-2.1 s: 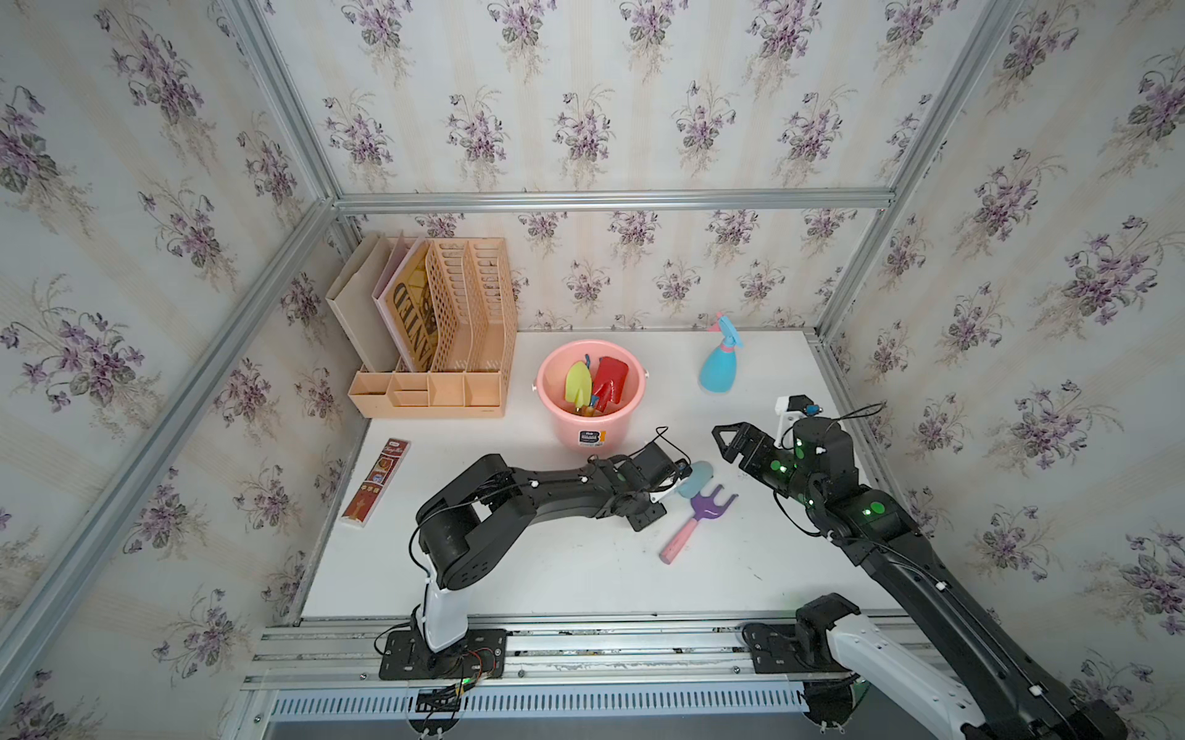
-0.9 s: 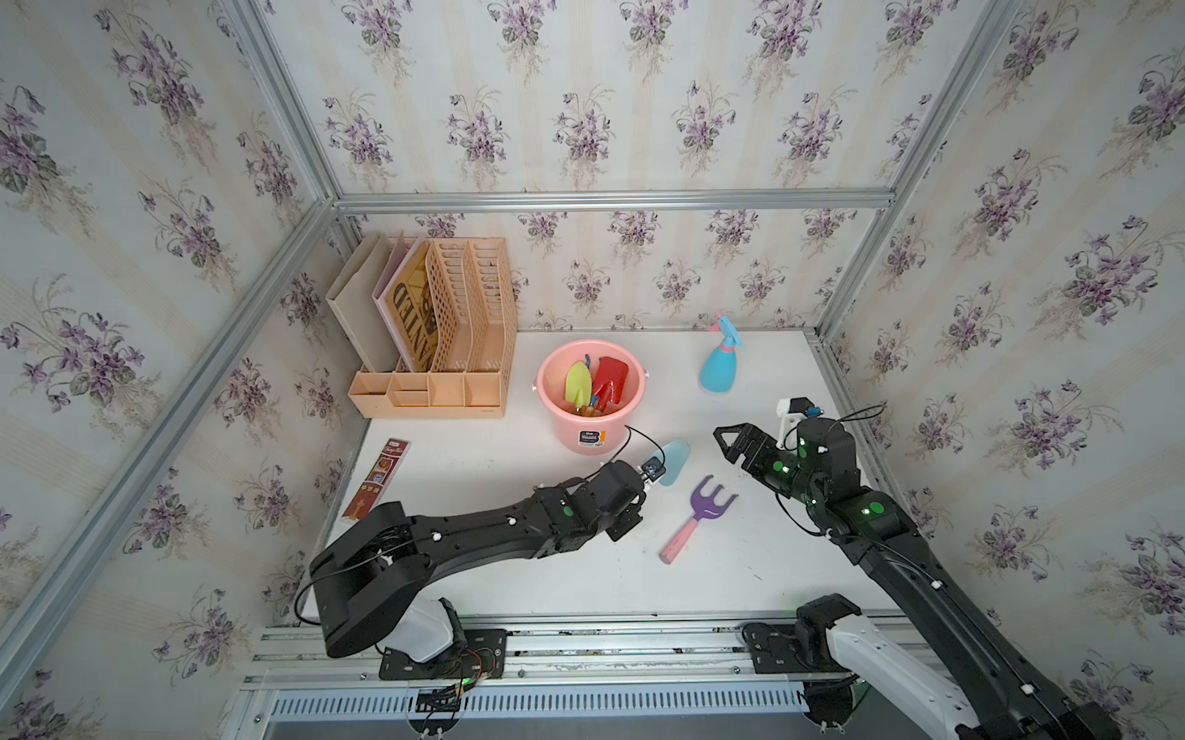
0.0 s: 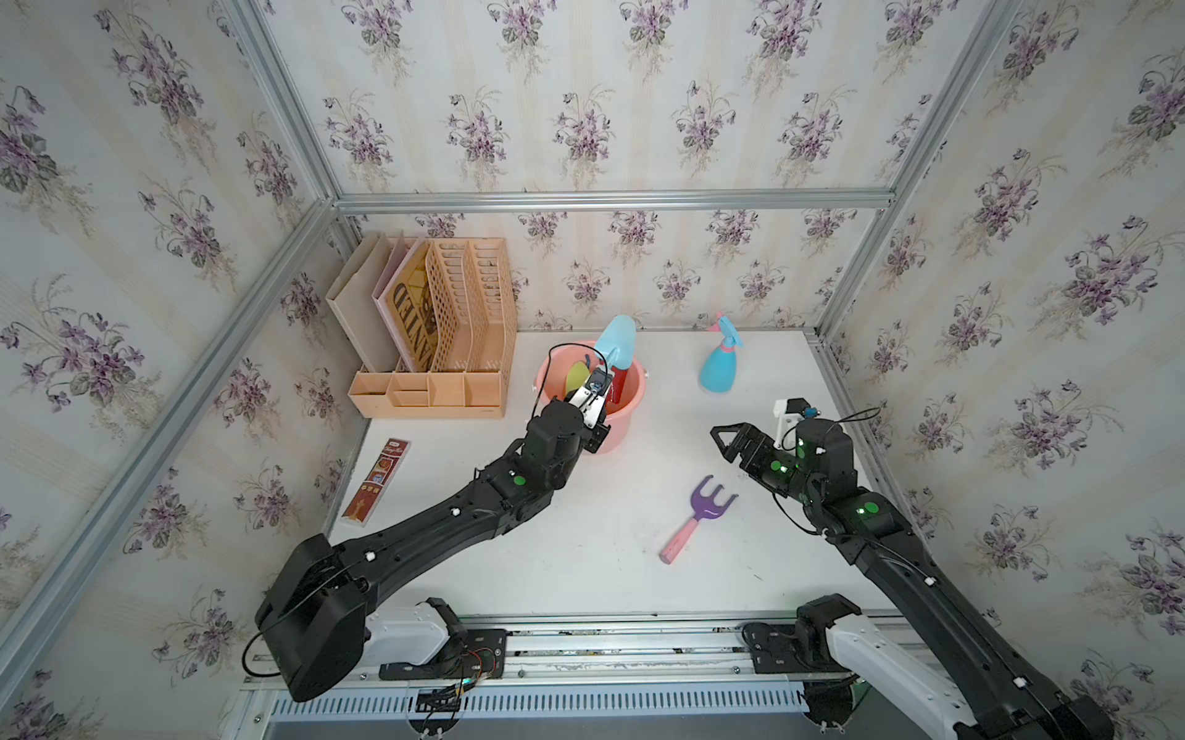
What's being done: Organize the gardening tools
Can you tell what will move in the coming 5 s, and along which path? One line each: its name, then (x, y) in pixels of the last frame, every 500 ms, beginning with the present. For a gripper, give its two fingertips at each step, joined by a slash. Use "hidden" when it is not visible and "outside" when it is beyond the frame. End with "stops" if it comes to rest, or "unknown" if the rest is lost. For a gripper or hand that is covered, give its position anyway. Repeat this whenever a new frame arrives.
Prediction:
light blue trowel: (604, 366) (596, 349) (600, 356) (604, 372) (606, 392) stops
purple garden fork with pink handle: (696, 520) (696, 520) (696, 520) (696, 520) (696, 520) (696, 520) (696, 520) (696, 520) (696, 520) (695, 514) (692, 465)
robot's left gripper: (590, 387)/(601, 394) (586, 366)/(597, 371) (593, 370)/(604, 374) (592, 370)/(607, 375) (587, 363)/(614, 373) (582, 364)/(619, 384) (556, 412)/(597, 435) (542, 430)/(585, 452) stops
robot's right gripper: (713, 430)/(741, 451) (713, 433)/(741, 455) (715, 433)/(742, 454) (715, 432)/(743, 454) (709, 442)/(738, 464) (688, 493)/(722, 512) (679, 522)/(713, 540) (676, 517)/(702, 532) (687, 526)/(700, 532) (689, 518)/(697, 522) (688, 468)/(698, 471)

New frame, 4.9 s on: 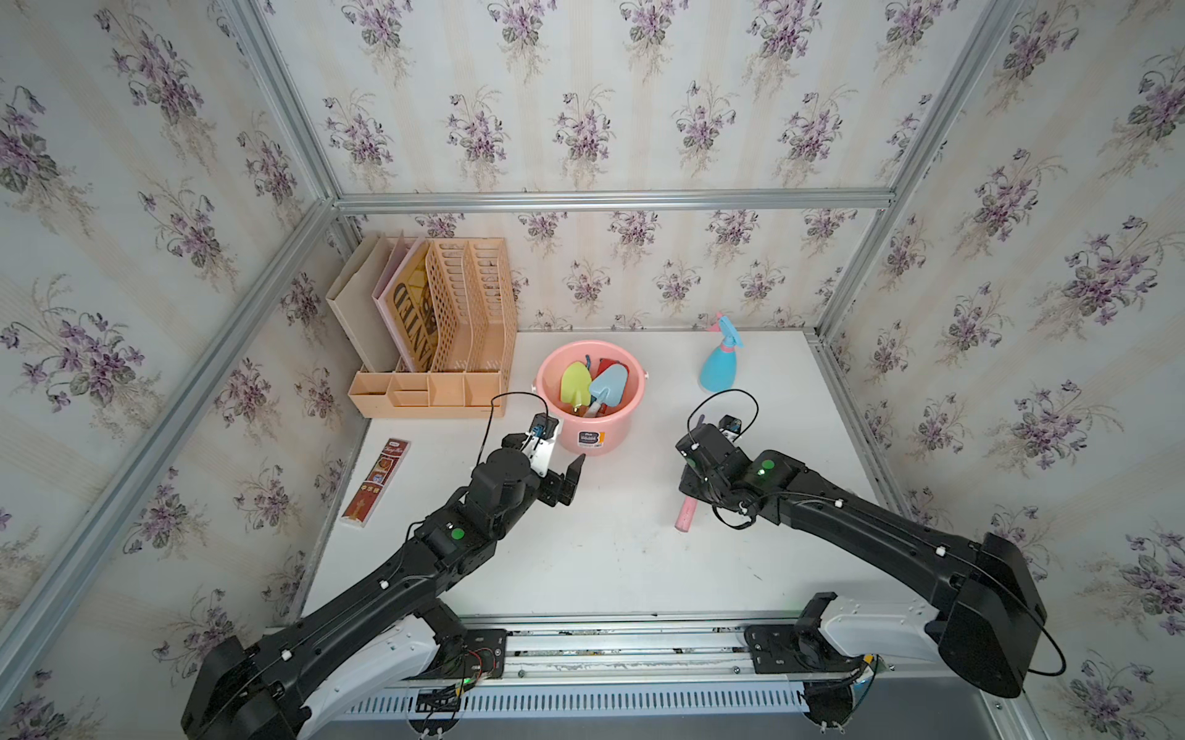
purple garden fork with pink handle: (696, 481) (674, 403) (622, 341) (599, 357) (603, 362) hidden (602, 390) stops
robot's left gripper: (540, 434)/(583, 456) (533, 449)/(577, 468) (531, 458)/(574, 474) (530, 459)/(573, 475) (528, 459)/(571, 475) (527, 457)/(571, 473) (525, 457)/(570, 473) (515, 449)/(561, 465) (481, 441)/(528, 453) (450, 441)/(496, 446) (450, 426)/(495, 429)
robot's right gripper: (692, 477)/(701, 480) (671, 410)/(681, 412) (616, 342)/(626, 342) (592, 360)/(601, 360) (598, 370)/(607, 370) (589, 369)/(610, 370) (588, 354)/(621, 356) (630, 374)/(678, 371) (744, 425)/(794, 435) (762, 437)/(813, 447) (760, 430)/(810, 438)

